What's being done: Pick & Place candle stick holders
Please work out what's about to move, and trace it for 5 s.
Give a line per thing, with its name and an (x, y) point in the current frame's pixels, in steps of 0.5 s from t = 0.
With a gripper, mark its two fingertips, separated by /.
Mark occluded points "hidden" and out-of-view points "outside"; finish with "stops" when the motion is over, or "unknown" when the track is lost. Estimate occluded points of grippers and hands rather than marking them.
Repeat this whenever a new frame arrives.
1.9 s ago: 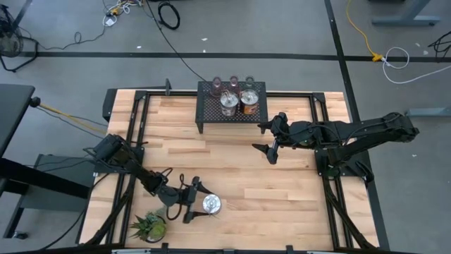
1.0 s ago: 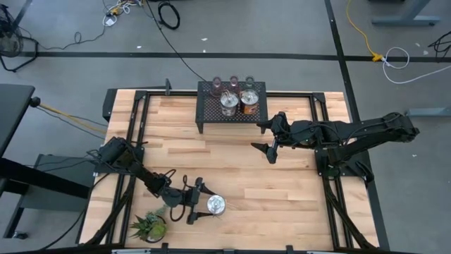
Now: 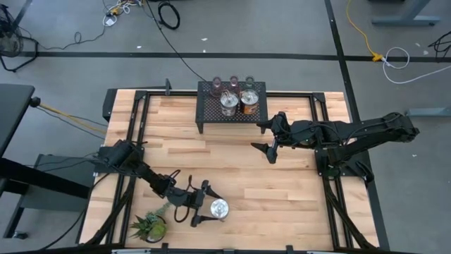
silver-lidded can: (220, 210) (223, 210) (222, 204) (214, 173) (205, 134) (201, 112) (206, 104) (209, 103) stops
robot's left gripper: (223, 199)/(218, 219) (226, 202)/(222, 219) (225, 201)/(220, 218) (216, 170)/(213, 188) (202, 123)/(205, 140) (197, 102)/(201, 117) (201, 95)/(207, 108) (207, 95)/(212, 108) stops

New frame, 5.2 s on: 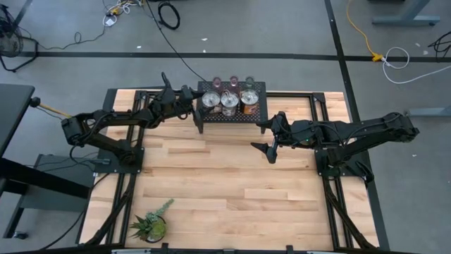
robot's left gripper: (208, 94)/(214, 107) (206, 91)/(213, 105) (207, 108)/(206, 124) (206, 133)/(205, 153) (207, 142)/(203, 161) (207, 142)/(203, 161) (201, 138)/(197, 158) (180, 137)/(176, 157) (180, 145)/(177, 163) (175, 134)/(173, 153) (177, 145)/(172, 164)
robot's right gripper: (250, 143)/(256, 125) (250, 143)/(256, 125) (250, 143)/(256, 125) (250, 143)/(256, 125) (261, 139)/(265, 123) (275, 153)/(278, 138) (286, 147)/(286, 132) (287, 146)/(286, 130) (282, 153)/(283, 135) stops

